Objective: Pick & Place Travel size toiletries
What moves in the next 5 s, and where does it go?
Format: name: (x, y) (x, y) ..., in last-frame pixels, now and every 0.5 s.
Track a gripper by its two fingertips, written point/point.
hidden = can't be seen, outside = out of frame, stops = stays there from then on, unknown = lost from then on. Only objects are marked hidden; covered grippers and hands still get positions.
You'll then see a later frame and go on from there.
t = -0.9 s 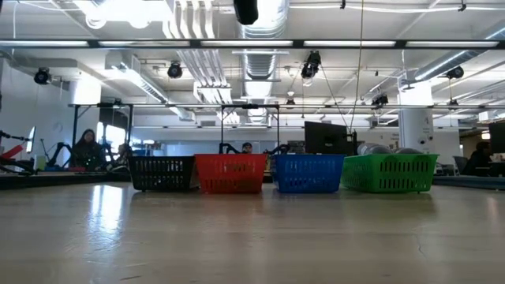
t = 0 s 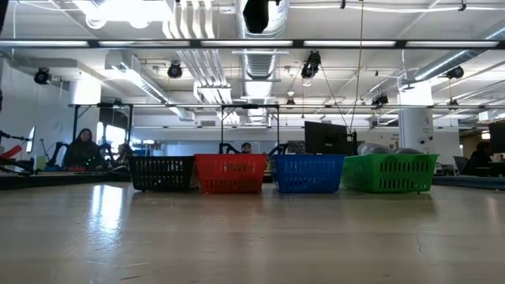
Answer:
slim dark toiletry item: hidden hidden (316, 2) (322, 44) hidden hidden hidden hidden hidden hidden hidden
robot's left gripper: outside outside (306, 20)/(314, 2) (241, 73)/(255, 57) (198, 94)/(208, 82) (188, 90)/(197, 78) (190, 66)/(199, 44) (191, 2)/outside (163, 17)/outside (148, 57)/(139, 33) (149, 67)/(145, 40)
robot's right gripper: outside outside outside (311, 95)/(312, 96) (291, 149)/(295, 153) (287, 116)/(296, 126) (323, 1)/(326, 21) outside outside/(408, 23) (400, 65)/(387, 96) (398, 77)/(386, 108)

